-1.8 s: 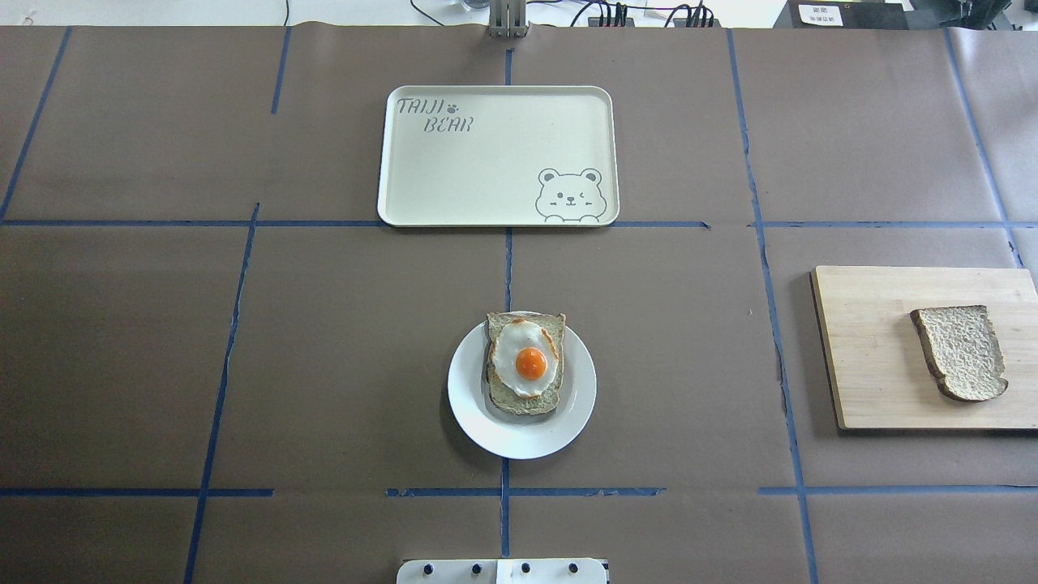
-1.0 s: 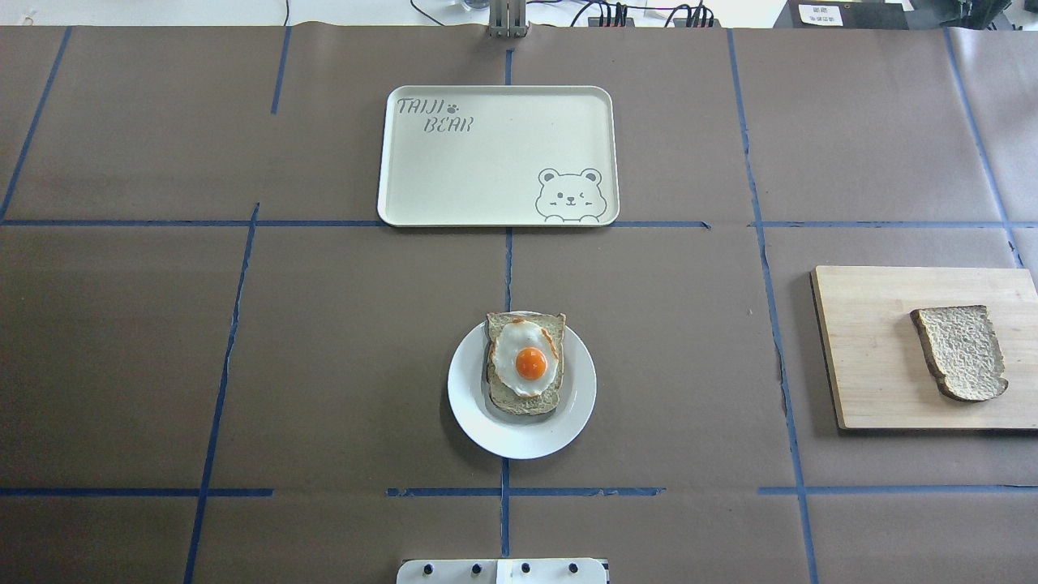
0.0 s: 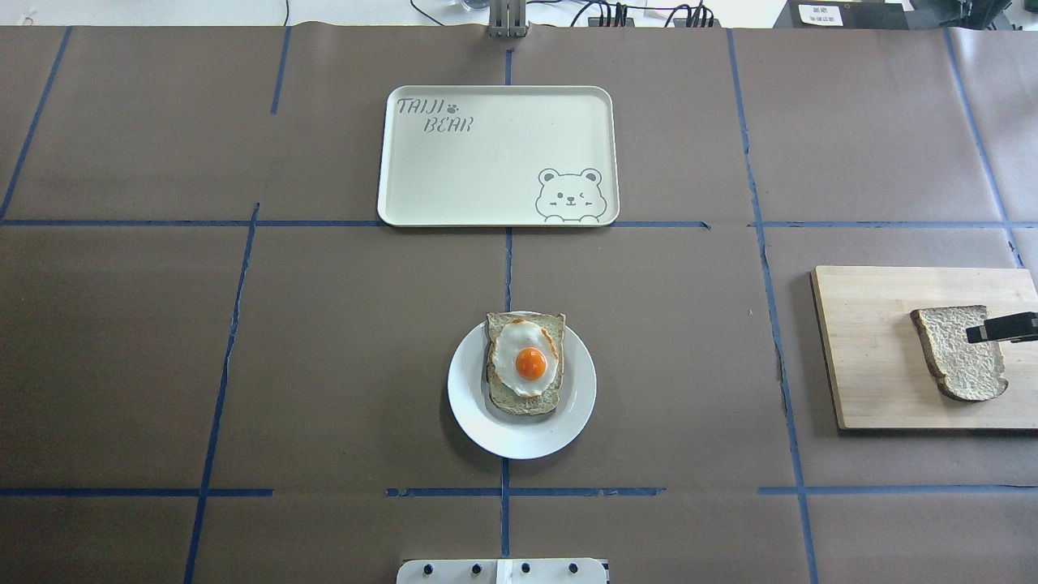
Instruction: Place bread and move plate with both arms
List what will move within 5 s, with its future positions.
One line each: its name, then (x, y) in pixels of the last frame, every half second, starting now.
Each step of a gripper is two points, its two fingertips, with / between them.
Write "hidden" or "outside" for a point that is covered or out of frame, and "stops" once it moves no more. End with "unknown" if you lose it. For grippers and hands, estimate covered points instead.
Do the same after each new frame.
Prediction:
plain bread slice: (960, 352) (960, 352) (960, 352) (953, 357) (946, 362) (939, 366) (896, 331) (748, 297) (602, 278) (543, 303) (529, 345)
robot's right gripper: (968, 332)/(1009, 332) (976, 358)/(1012, 357) (977, 366)/(1007, 365) (983, 368)/(995, 368) (991, 370)/(993, 370) (978, 375)/(980, 375) (946, 343)/(947, 343) (811, 277)/(813, 277) (634, 290)/(635, 291) (575, 320)/(576, 321) (557, 366)/(559, 366)

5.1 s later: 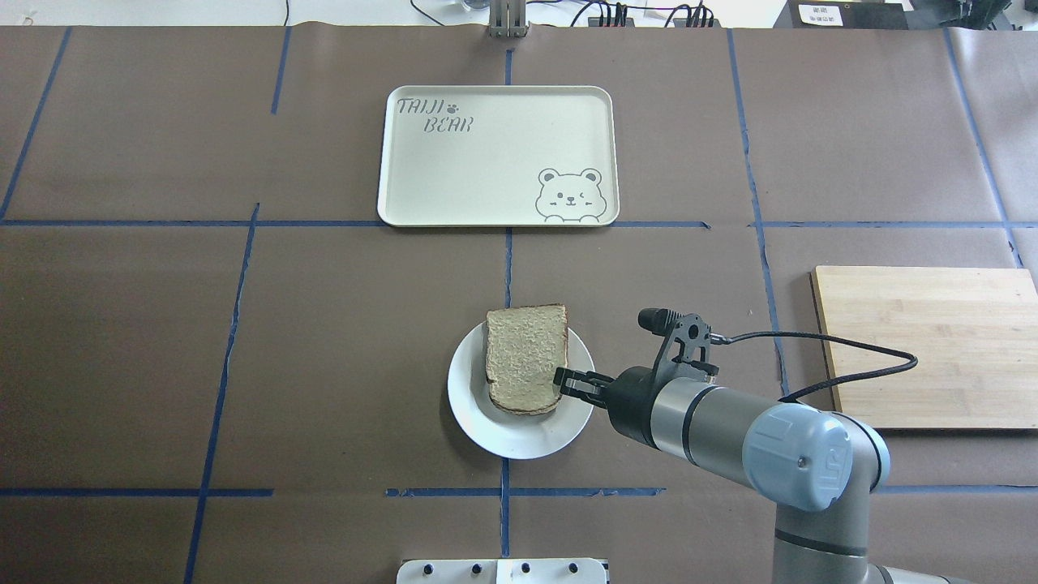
robot's left gripper: outside outside outside outside outside outside outside outside outside/(20, 216) (153, 276)/(206, 267) (277, 328)/(318, 305)
robot's right gripper: (560, 374)/(562, 374) (565, 381)/(566, 382) (562, 382)/(563, 382) (559, 384)/(561, 384) (548, 380)/(566, 384) (555, 351)/(606, 364) (675, 269)/(731, 279) (905, 248)/(958, 238) outside outside outside

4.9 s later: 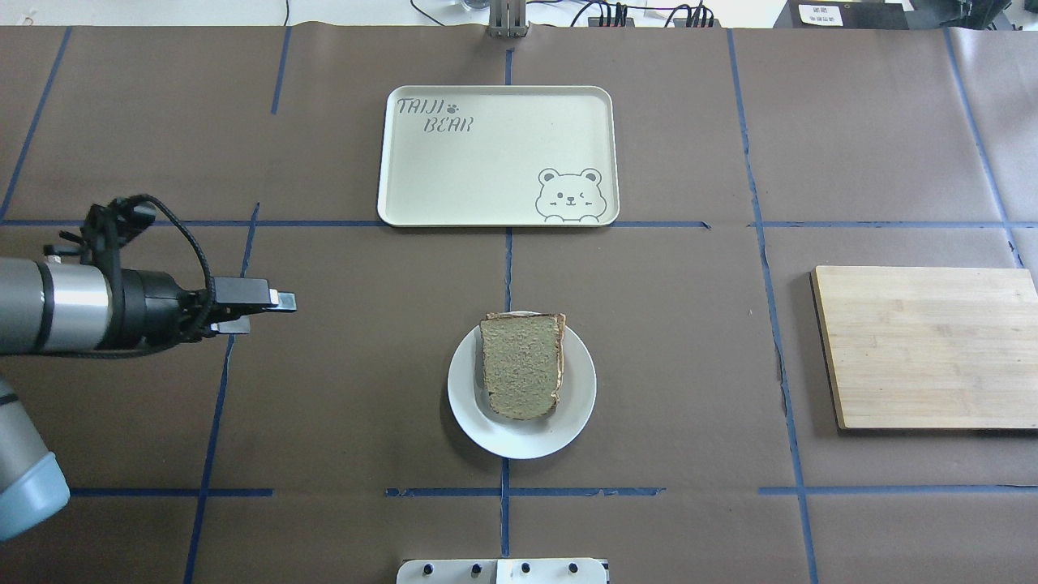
plain bread slice: (521, 367) (521, 367) (521, 367) (521, 367) (521, 367) (521, 367) (523, 366) (527, 363) (535, 365) (543, 359) (518, 279)
white round plate: (522, 384) (522, 384) (522, 384) (522, 384) (522, 384) (522, 384) (524, 384) (526, 384) (531, 383) (536, 364) (514, 286)
bread slice with fried egg: (525, 363) (525, 363) (525, 363) (525, 363) (525, 363) (525, 363) (527, 363) (530, 361) (535, 360) (541, 345) (516, 266)
robot's left gripper: (247, 316)/(292, 295) (338, 341)/(366, 315) (404, 359)/(431, 335) (434, 372)/(466, 348) (450, 385)/(480, 365) (458, 400)/(485, 383) (465, 403)/(488, 389) (473, 400)/(484, 393) (489, 395)/(491, 393) (495, 385)/(497, 383) (470, 307)/(472, 305)

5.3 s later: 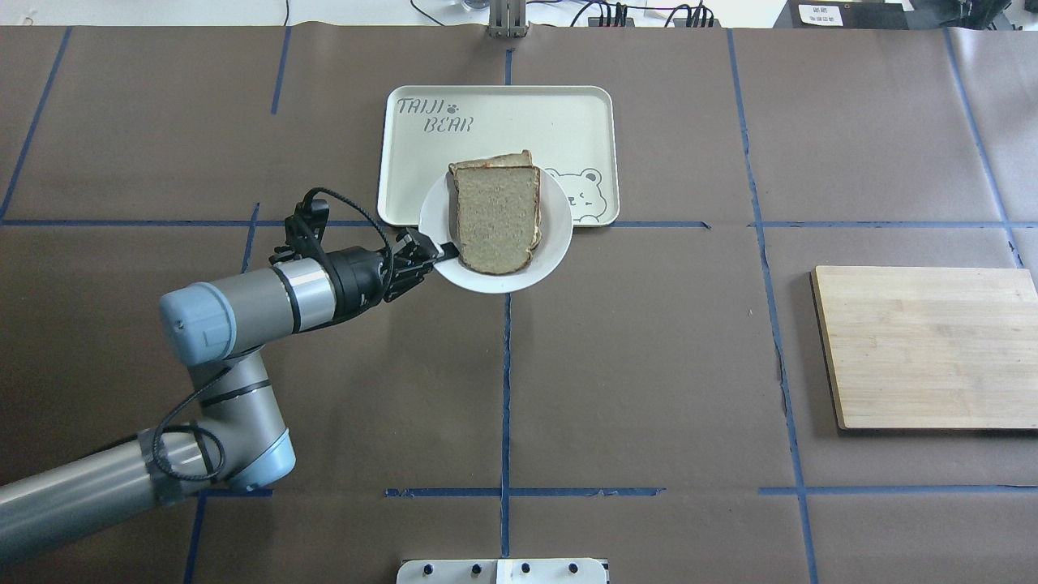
plain bread slice: (496, 219) (504, 135) (513, 120) stops
white round plate: (495, 227) (502, 142) (510, 128) stops
bread slice with fried egg: (495, 206) (500, 127) (508, 115) stops
robot's left gripper: (459, 252)/(461, 249) (472, 164)/(473, 162) (481, 152)/(483, 149) (447, 164)/(473, 133) (380, 186)/(430, 156) (198, 229)/(269, 239) outside outside outside outside outside

